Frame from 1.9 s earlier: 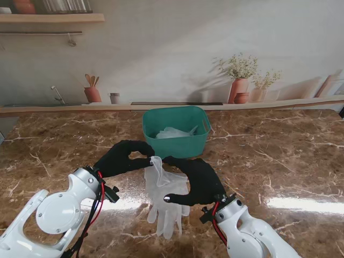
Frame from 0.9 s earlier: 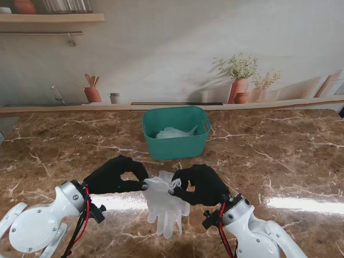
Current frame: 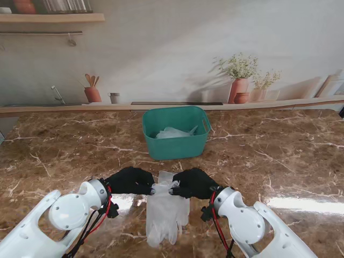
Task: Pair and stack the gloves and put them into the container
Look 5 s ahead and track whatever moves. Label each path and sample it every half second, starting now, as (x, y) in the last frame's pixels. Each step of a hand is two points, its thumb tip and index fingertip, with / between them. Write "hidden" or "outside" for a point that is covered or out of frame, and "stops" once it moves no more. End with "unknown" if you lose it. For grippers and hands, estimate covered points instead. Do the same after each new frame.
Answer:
translucent white glove: (163, 213) (164, 207) (167, 205) (169, 204) (169, 203) (169, 203) (169, 203) (173, 196) (174, 196) (171, 203) (170, 204)
translucent white glove: (169, 204) (169, 204) (169, 204) (169, 204) (169, 204) (169, 204) (170, 203) (173, 197) (174, 196) (171, 204) (171, 205)
left robot hand: (154, 191)/(154, 185) (160, 182)/(160, 175) (161, 182)/(161, 175) (158, 179)/(157, 169) (153, 176)/(152, 163) (147, 174)/(145, 160) (142, 173)/(140, 158) stops
right robot hand: (170, 191)/(172, 183) (172, 182)/(175, 175) (174, 178)/(176, 171) (177, 176)/(180, 165) (177, 176)/(180, 161) (170, 181)/(175, 163) (172, 181)/(174, 169) (176, 172)/(176, 163) (176, 176)/(176, 169) (170, 203)/(169, 196) (160, 212)/(165, 202)

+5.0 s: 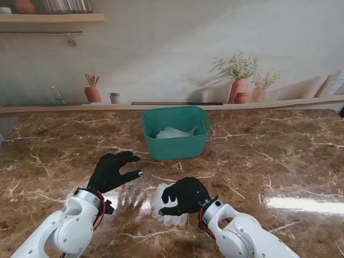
translucent white glove: (170, 204) (170, 204) (170, 204) (171, 208) (174, 206) (174, 190) (175, 192) (174, 196) (171, 192) (173, 182) (170, 138)
translucent white glove: (171, 205) (171, 205) (171, 205) (172, 209) (174, 207) (175, 191) (176, 193) (175, 197) (172, 193) (174, 183) (171, 139)
right robot hand: (160, 212)/(165, 202) (167, 190)/(154, 187) (166, 197)/(145, 191) (169, 198)/(158, 195) (171, 196)/(162, 192) (175, 181)/(167, 176) (182, 189)/(176, 184) (182, 206)/(177, 197) (179, 199)/(174, 195) (181, 189)/(177, 188) (180, 146)/(175, 145)

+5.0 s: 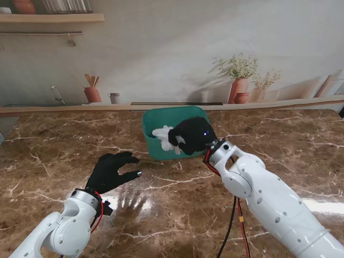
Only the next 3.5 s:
translucent white glove: (170, 138) (170, 118) (170, 121) (166, 127) (160, 132) stops
translucent white glove: (171, 139) (171, 119) (171, 122) (167, 128) (161, 133) stops
left robot hand: (141, 174)/(139, 160) (139, 173)/(137, 160) (138, 172)/(136, 160) (137, 172)/(135, 160) (138, 171)/(137, 157) (142, 169)/(141, 152) (148, 166)/(149, 146) (148, 164)/(149, 145)
right robot hand: (180, 146)/(175, 145) (178, 123)/(174, 121) (175, 125)/(168, 117) (175, 125)/(167, 112) (183, 129)/(177, 111) (194, 144)/(193, 120) (205, 165)/(207, 139) (204, 166)/(204, 141)

